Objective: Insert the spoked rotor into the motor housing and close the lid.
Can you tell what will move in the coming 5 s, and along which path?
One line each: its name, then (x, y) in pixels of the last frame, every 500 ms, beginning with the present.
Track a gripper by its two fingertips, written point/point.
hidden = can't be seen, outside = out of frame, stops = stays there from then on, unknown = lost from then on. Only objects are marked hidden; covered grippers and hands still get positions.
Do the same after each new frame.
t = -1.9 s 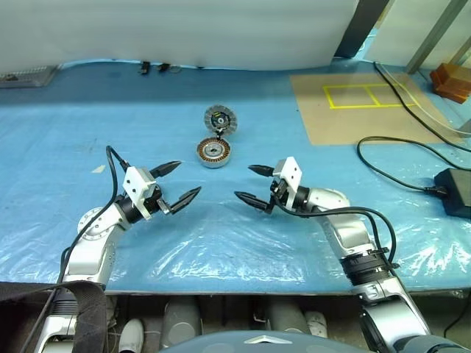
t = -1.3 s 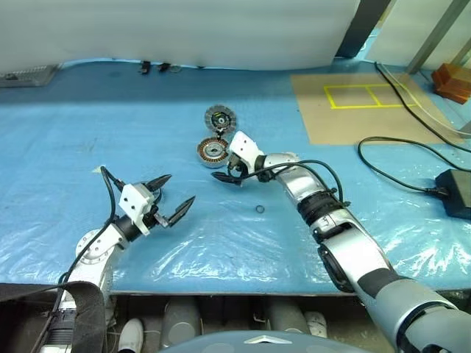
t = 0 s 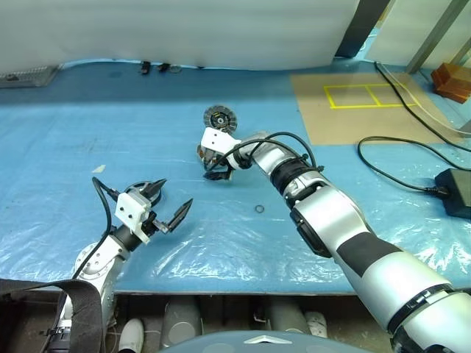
motor housing with copper coils: (213, 152) (212, 156) (212, 170) (213, 193) stops
round grey motor lid: (220, 120) (216, 123) (215, 137) (216, 157) (206, 161) stops
left gripper: (167, 179)/(193, 198) (169, 175)/(195, 194) (171, 175)/(197, 195) (174, 175)/(199, 196) (175, 176)/(199, 199) (177, 174)/(200, 196) (181, 175)/(203, 199) (184, 176)/(205, 201) stops
right gripper: (210, 146)/(203, 176) (210, 149)/(205, 171) (213, 162)/(208, 185) (219, 184)/(213, 209) (214, 185)/(206, 224) (208, 171)/(199, 205) (228, 179)/(217, 210) (248, 187)/(236, 215) (263, 194)/(252, 220) (265, 196)/(254, 222) (263, 204)/(261, 210)

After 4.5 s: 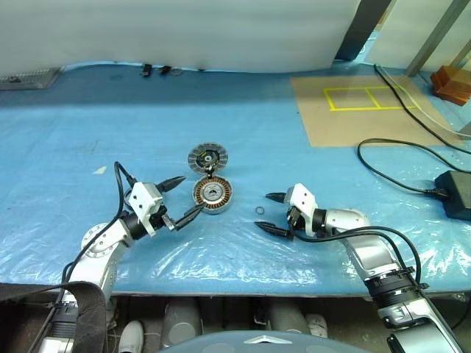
small dark ring: (259, 210) (255, 204) (255, 204) (255, 204) (249, 198) (232, 189) (214, 187) (212, 190) stops
left gripper: (186, 176)/(206, 202) (186, 176)/(207, 201) (186, 176)/(207, 201) (186, 176)/(207, 201) (186, 176)/(206, 202) (183, 179)/(203, 204) (179, 182)/(200, 207) stops
right gripper: (265, 196)/(254, 222) (263, 204)/(261, 210) (258, 198)/(251, 215) (256, 198)/(250, 212) (251, 194)/(247, 203) (235, 184)/(230, 193) (216, 181)/(212, 190) (215, 184)/(211, 193) (213, 187)/(210, 195) (213, 186)/(209, 195) (213, 182)/(208, 198)

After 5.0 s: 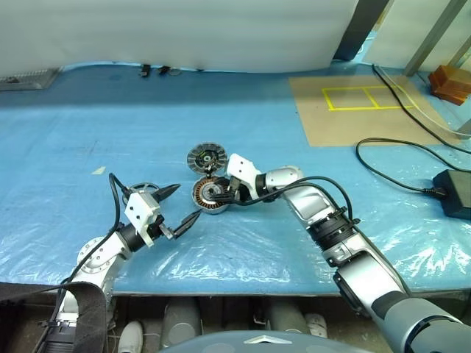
left gripper: (181, 185)/(202, 210) (182, 184)/(202, 208) (182, 184)/(203, 207) (182, 184)/(203, 207) (171, 172)/(191, 197) (147, 151)/(163, 173) (146, 162)/(152, 176) (144, 174)/(148, 187) (141, 183)/(144, 192) (140, 183)/(144, 198) (141, 188)/(144, 205)
right gripper: (213, 182)/(208, 198) (209, 188)/(208, 192) (203, 191)/(202, 194) (205, 183)/(205, 186) (223, 185)/(222, 188) (224, 186)/(224, 189) (228, 188)/(228, 190) stops

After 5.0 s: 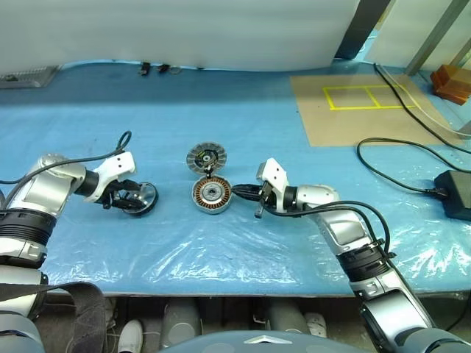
spoked rotor: (140, 199) (143, 197) (167, 185) (186, 184) (204, 183) (209, 185) (208, 185) (206, 187) (211, 190) stops
left gripper: (141, 188)/(144, 205) (144, 193)/(144, 199) (168, 181)/(169, 188) (187, 180)/(188, 187) (205, 179)/(206, 185) (211, 180)/(211, 187) (209, 181)/(209, 188) (205, 181)/(206, 190) (202, 177)/(205, 193) (208, 174)/(207, 179) (219, 172)/(219, 175)
right gripper: (231, 188)/(231, 190) (232, 188)/(232, 191) (239, 189)/(239, 192) (243, 192)/(243, 194) (246, 192)/(246, 195) (246, 192)/(246, 195) (246, 192)/(246, 195) (246, 192)/(246, 195) (246, 192)/(246, 195) (244, 191)/(244, 194) (241, 189)/(241, 192)

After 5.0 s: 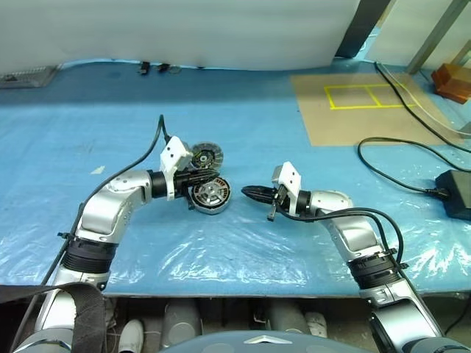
round grey motor lid: (203, 158) (204, 158) (204, 158) (203, 158) (205, 158) (208, 157) (215, 165) (222, 178) (224, 185) (223, 188) (219, 192)
left gripper: (219, 172)/(219, 175) (216, 188)/(216, 191) (213, 193)/(213, 196) (191, 185)/(192, 188) (191, 171)/(192, 174) (202, 161)/(203, 164) (213, 160)/(213, 163) (220, 167)/(220, 170) (221, 171)/(221, 174) (216, 175)/(216, 177) (205, 179)/(206, 182)
right gripper: (241, 189)/(241, 192) (242, 188)/(242, 191) (242, 187)/(242, 190) (242, 187)/(242, 190) (241, 185)/(241, 188) (242, 183)/(241, 186) (245, 180)/(245, 183) (250, 178)/(250, 180) (248, 176)/(248, 179) (239, 173)/(239, 176) (228, 167)/(223, 178)

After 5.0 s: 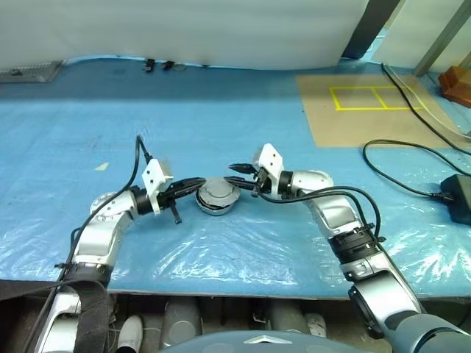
round grey motor lid: (219, 192) (216, 190) (215, 191) (213, 192) stops
left gripper: (205, 179)/(206, 182) (192, 182)/(193, 185) (184, 187)/(186, 190) (183, 187)/(185, 190) (183, 185)/(185, 188) (181, 184)/(183, 187) (185, 180)/(186, 183) (189, 181)/(190, 183) (193, 181)/(194, 184) stops
right gripper: (228, 167)/(223, 178) (222, 158)/(211, 187) (213, 169)/(204, 196) (210, 176)/(203, 199) (208, 176)/(201, 198) stops

